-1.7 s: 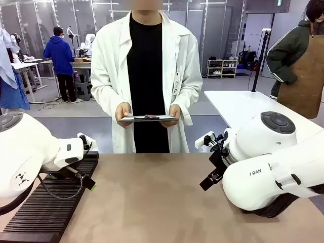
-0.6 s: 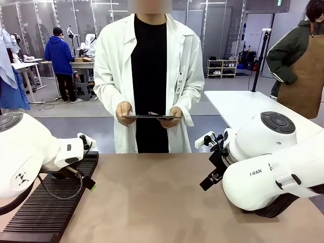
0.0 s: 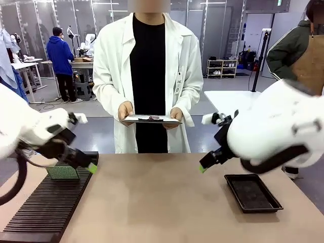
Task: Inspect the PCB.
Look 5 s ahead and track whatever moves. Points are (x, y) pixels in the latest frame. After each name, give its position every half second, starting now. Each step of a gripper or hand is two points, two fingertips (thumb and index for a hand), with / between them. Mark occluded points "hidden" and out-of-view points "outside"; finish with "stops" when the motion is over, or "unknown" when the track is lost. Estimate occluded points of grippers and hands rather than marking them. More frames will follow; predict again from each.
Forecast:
hand on the left: (131, 113)/(133, 122) (132, 113)/(133, 122) (132, 113)/(133, 122) (132, 113)/(133, 122) (132, 113)/(133, 122) (133, 113)/(133, 122) (134, 113)/(135, 121) (136, 112)/(137, 120) stops
robot's left gripper: (99, 171)/(83, 167) (52, 149)/(44, 157) outside outside outside outside (24, 159)/(12, 148) (29, 159)/(18, 148) (27, 164)/(26, 147) (27, 165)/(35, 146) (38, 168)/(46, 149)
robot's right gripper: (219, 162)/(202, 168) (247, 159)/(237, 150) (293, 169)/(292, 152) (293, 171)/(294, 155) (297, 173)/(298, 155) stops

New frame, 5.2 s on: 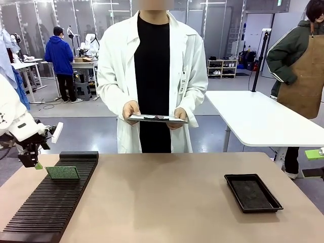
green circuit board: (62, 173) (62, 173) (62, 173) (62, 173) (63, 173) (62, 167) (60, 158) (61, 150) (72, 141) (82, 140) (87, 140)
pink pen: (159, 117) (157, 116) (154, 116) (154, 116) (156, 116) (156, 115) (156, 115) (155, 114) (158, 112) (161, 111) (163, 111)
hand on the right: (177, 117)/(167, 124) (175, 117)/(165, 123) (174, 116)/(163, 122) (174, 116)/(163, 122) (175, 116)/(164, 123) (176, 116)/(164, 122) (175, 116)/(163, 122) (171, 114)/(161, 120) (170, 111)/(162, 118) (171, 110)/(165, 117) (172, 110)/(167, 117)
robot's left gripper: (41, 169)/(49, 150) (45, 176)/(53, 158) (50, 178)/(55, 165) (54, 179)/(57, 173) (52, 178)/(52, 176) (52, 177)/(52, 176) (48, 164)/(48, 163) (49, 163)/(49, 163) (80, 151)/(80, 151) (78, 153)/(78, 154) (95, 150)/(95, 151)

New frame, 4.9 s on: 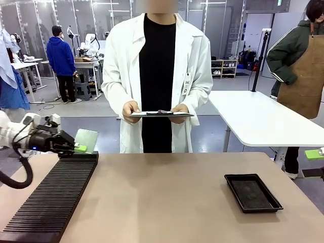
green circuit board: (85, 141) (93, 137) (101, 132) (109, 128) (109, 128) (109, 128) (109, 127) (110, 127) (111, 126) (113, 120) (114, 112)
black clipboard with paper: (160, 114) (160, 114) (160, 113) (160, 113) (164, 110) (167, 107) (169, 107) (171, 110) (173, 113) (174, 115) (174, 116)
pink pen: (163, 111) (163, 111) (163, 110) (163, 109) (165, 106) (167, 103) (170, 103) (172, 107) (175, 110) (176, 113) (176, 115)
hand on the left: (138, 111)/(140, 118) (138, 111)/(141, 118) (139, 111)/(142, 118) (139, 111)/(142, 117) (126, 112)/(126, 119) (112, 113)/(111, 121) (105, 114)/(103, 121) (106, 116)/(108, 119) (108, 118)/(113, 118) (110, 114)/(116, 114) (114, 105)/(119, 108)
hand on the right: (172, 110)/(167, 117) (173, 110)/(168, 116) (173, 109)/(168, 116) (174, 109)/(169, 115) (177, 107)/(171, 113) (180, 104)/(172, 110) (182, 103)/(174, 109) (182, 105)/(176, 112) (182, 107)/(178, 115) (184, 109)/(181, 118) (186, 111)/(184, 120)
robot's left gripper: (89, 151)/(89, 152) (112, 135)/(112, 136) (114, 138)/(114, 138) (113, 136)/(113, 137) (113, 136)/(113, 137) (113, 136)/(113, 137) (113, 136)/(113, 137) (113, 136)/(113, 137) (113, 134)/(113, 139) (108, 128)/(110, 142) (105, 126)/(108, 144)

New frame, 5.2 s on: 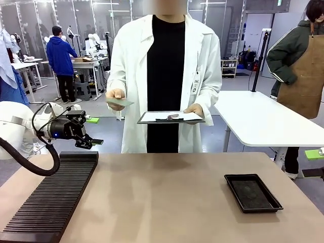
green circuit board: (119, 102) (131, 87) (149, 84) (161, 89) (162, 87) (163, 87) (172, 85) (186, 79) (201, 74) (230, 82) (237, 119)
black clipboard with paper: (171, 117) (170, 116) (170, 114) (170, 113) (170, 114) (171, 114) (177, 115) (186, 116) (196, 117) (195, 117) (195, 127)
pink pen: (173, 116) (172, 115) (172, 113) (172, 111) (172, 112) (173, 113) (179, 114) (189, 115) (199, 116) (198, 116) (195, 125)
hand on the left: (118, 97)/(123, 103) (126, 82)/(129, 88) (135, 78)/(139, 82) (148, 85)/(150, 89) (152, 83)/(148, 84) (152, 84)/(154, 88) (161, 83)/(163, 88) (175, 81)/(175, 84) (189, 78)/(187, 80) (213, 84)/(214, 88) (221, 112)/(219, 121)
hand on the right: (185, 111)/(182, 121) (184, 110)/(182, 120) (185, 109)/(182, 119) (184, 108)/(181, 118) (184, 109)/(181, 118) (184, 109)/(182, 118) (189, 109)/(187, 119) (196, 110)/(195, 119) (204, 111)/(202, 120) (202, 112)/(200, 121) outside
robot's left gripper: (104, 125)/(107, 143) (103, 125)/(107, 143) (103, 125)/(107, 143) (87, 122)/(91, 141) (3, 139)/(18, 159) outside stops

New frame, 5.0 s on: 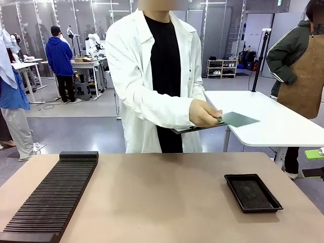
green circuit board: (237, 119) (240, 130) (238, 131) (238, 131) (236, 133) (235, 131) stops
hand on the left: (221, 112)/(219, 121) (226, 120)/(223, 128) (224, 122)/(220, 130) (225, 123)/(221, 130) (222, 126)/(219, 132) (221, 125)/(218, 131) (220, 123)/(217, 130) (220, 123)/(216, 130) (220, 125)/(217, 131) (217, 122)/(214, 130) (199, 106)/(203, 122)
hand on the right: outside outside (208, 116)/(206, 126) (210, 116)/(209, 126) (209, 115)/(209, 126) (209, 115)/(209, 126) (209, 115)/(209, 125) (209, 115)/(209, 125) (209, 115)/(208, 126) (207, 116)/(206, 126) (199, 117)/(199, 126)
robot's right gripper: (297, 173)/(297, 156) (295, 172)/(295, 154) (274, 154)/(274, 132) (252, 149)/(253, 125) (234, 140)/(235, 125) (231, 138)/(231, 131) (229, 135)/(229, 134) stops

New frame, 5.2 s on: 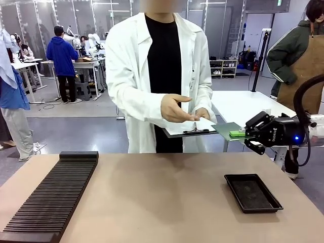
green circuit board: (233, 132) (234, 132) (235, 133) (235, 134) (247, 152) (254, 173) (253, 180) (251, 186) (251, 190) (252, 192) (253, 194)
black clipboard with paper: (189, 127) (183, 124) (176, 121) (169, 118) (164, 115) (169, 111) (164, 107) (162, 105) (161, 103) stops
pink pen: (195, 126) (186, 123) (177, 120) (169, 117) (153, 104) (146, 83) (148, 81) (150, 77) (153, 78) (154, 87) (153, 91)
hand on the left: (191, 99)/(198, 119) (185, 103)/(187, 119) (178, 107)/(177, 118) (171, 111)/(166, 118) (157, 105)/(154, 107) (153, 83)/(148, 80) (147, 66)/(153, 77) (143, 56)/(152, 72) (144, 56)/(154, 74) (150, 73)/(157, 86) (155, 85)/(155, 92)
hand on the right: (196, 117)/(196, 126) (192, 116)/(191, 124) (188, 114)/(186, 123) (183, 112)/(181, 121) (184, 110)/(178, 116) (185, 107)/(182, 114) (177, 104)/(169, 110) (175, 101)/(164, 108) (174, 100)/(162, 107) (175, 99)/(163, 107) (176, 99)/(165, 106)
robot's right gripper: (229, 137)/(229, 136) (229, 137)/(229, 136) (229, 137)/(229, 136) (233, 140)/(233, 140) (244, 162)/(244, 161) (252, 180)/(252, 179) (251, 188)/(251, 188) (249, 195)/(248, 195) (258, 198)/(244, 187) (263, 192)/(246, 181) (267, 185)/(249, 175)

